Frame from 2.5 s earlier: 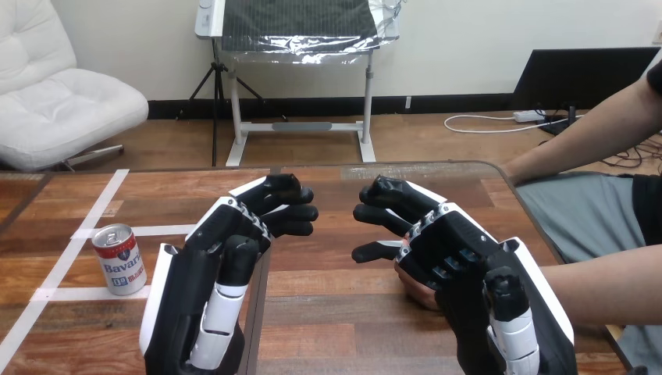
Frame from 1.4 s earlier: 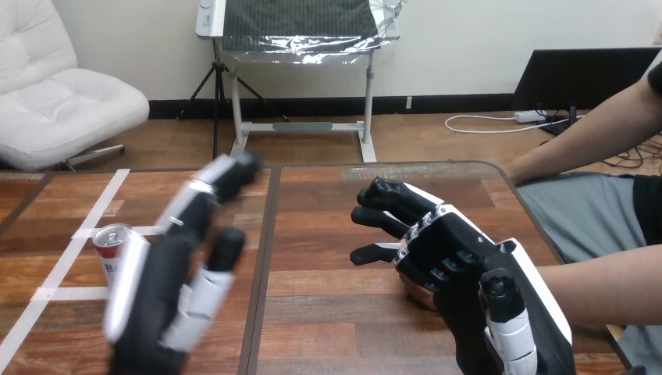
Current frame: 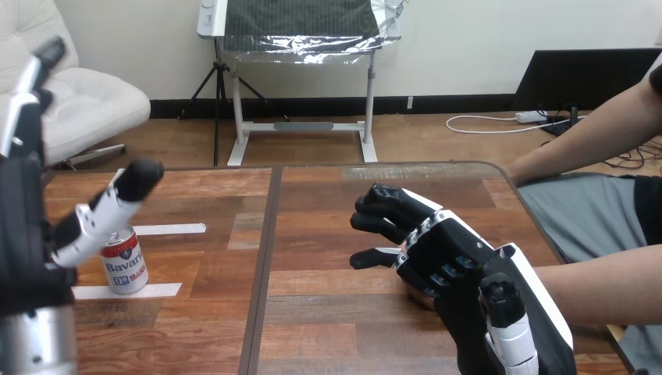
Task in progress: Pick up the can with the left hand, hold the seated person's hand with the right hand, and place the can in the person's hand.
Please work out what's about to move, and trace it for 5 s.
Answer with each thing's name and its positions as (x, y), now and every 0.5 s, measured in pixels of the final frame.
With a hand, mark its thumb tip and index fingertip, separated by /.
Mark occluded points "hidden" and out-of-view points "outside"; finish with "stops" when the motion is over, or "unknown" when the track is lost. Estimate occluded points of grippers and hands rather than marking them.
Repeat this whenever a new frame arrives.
left robot hand: (155, 166)/(58, 43) (143, 133)/(24, 13) (133, 121)/(14, 17) (125, 127)/(7, 41) (120, 139)/(3, 68) (119, 152)/(10, 92) (128, 166)/(30, 114) (137, 180)/(51, 135) (140, 186)/(59, 146) (142, 187)/(62, 151) (147, 191)/(69, 155)
right robot hand: (496, 280)/(357, 203) (499, 279)/(356, 205) (500, 279)/(354, 207) (499, 274)/(352, 210) (497, 269)/(351, 212) stops

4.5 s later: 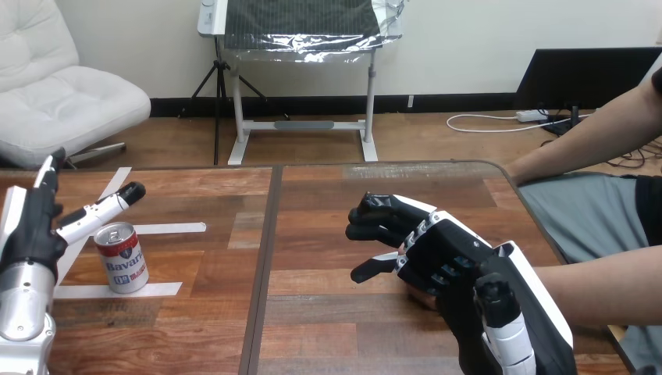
left robot hand: (142, 187)/(62, 151) (147, 191)/(69, 155) (148, 201)/(70, 167) (150, 210)/(72, 177) (153, 221)/(74, 187) (155, 237)/(77, 198) (158, 248)/(81, 206) (161, 253)/(85, 210) (161, 251)/(89, 211) (161, 255)/(93, 215) (159, 258)/(96, 219)

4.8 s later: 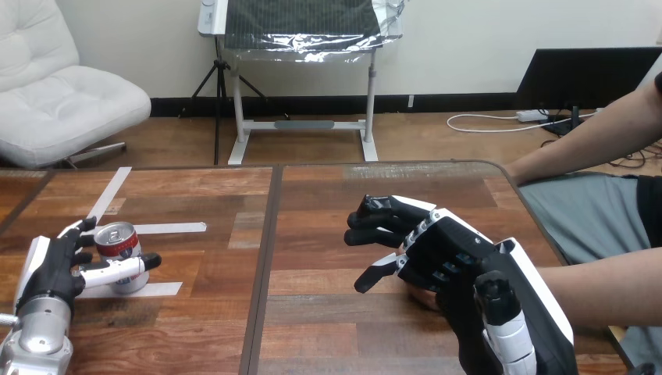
left robot hand: (159, 259)/(95, 220) (158, 256)/(97, 219) (158, 257)/(97, 218) (158, 260)/(98, 221) (158, 264)/(100, 224) (159, 268)/(103, 226) (158, 273)/(104, 228) (154, 277)/(104, 230) (150, 277)/(104, 231) (146, 277)/(104, 233) (143, 276)/(104, 234)
right robot hand: (493, 277)/(349, 220) (494, 278)/(350, 221) (496, 279)/(350, 221) (499, 277)/(350, 220) (501, 276)/(351, 220) (504, 277)/(352, 220) (507, 278)/(353, 222) stops

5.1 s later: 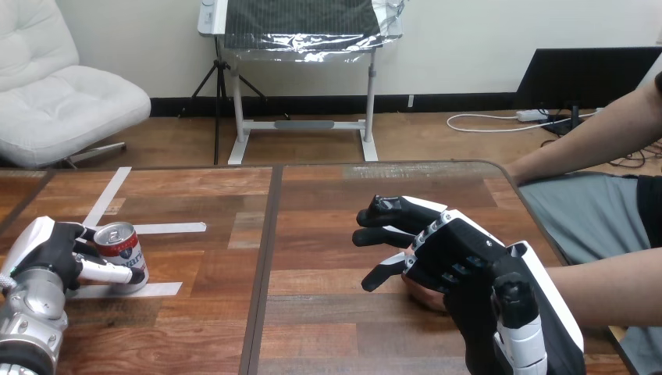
left robot hand: (143, 276)/(103, 234) (141, 276)/(102, 236) (140, 278)/(101, 237) (141, 273)/(101, 234) (145, 269)/(101, 231) (148, 267)/(101, 229) (150, 265)/(101, 228) (150, 260)/(104, 225) (149, 255)/(110, 221) (152, 253)/(118, 219) (154, 252)/(120, 219)
right robot hand: (511, 276)/(358, 218) (511, 277)/(358, 218) (512, 278)/(358, 219) (512, 279)/(359, 221) (513, 280)/(360, 222) (514, 281)/(361, 222) (514, 282)/(361, 223) (514, 283)/(362, 225) (516, 285)/(364, 226) (521, 284)/(366, 223) (523, 283)/(367, 221)

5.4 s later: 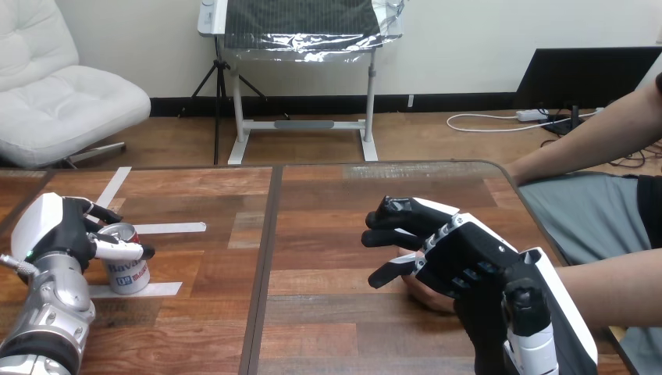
left robot hand: (154, 252)/(121, 220) (154, 252)/(122, 220) (155, 254)/(123, 220) (156, 258)/(123, 222) (157, 262)/(122, 224) (158, 264)/(122, 225) (159, 265)/(122, 226) (157, 263)/(121, 227) stops

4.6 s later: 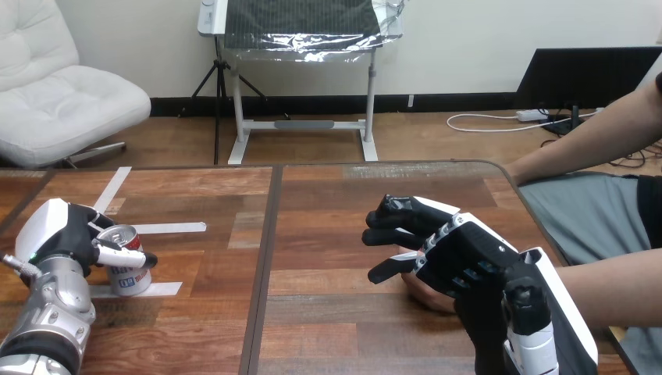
red and white Bavaria can: (125, 260) (127, 261) (129, 261) (134, 259) (143, 246) (146, 228) (149, 224) (161, 218) (176, 207) (189, 191) (194, 188)
left robot hand: (156, 260)/(120, 228) (158, 260)/(121, 228) (160, 260)/(122, 228) (164, 258)/(127, 225) (173, 247)/(137, 211) (177, 231)/(144, 193) (180, 228)/(148, 188) (192, 224)/(162, 183) (207, 215)/(179, 170) (221, 201)/(194, 153) (227, 198)/(202, 149)
right robot hand: (523, 280)/(367, 219) (522, 281)/(367, 219) (519, 284)/(367, 219) (514, 285)/(367, 218) (506, 282)/(370, 217) (499, 275)/(373, 212) (486, 269)/(373, 209) (467, 249)/(394, 174) (456, 220)/(426, 129) (457, 204)/(453, 103) (462, 222)/(461, 120)

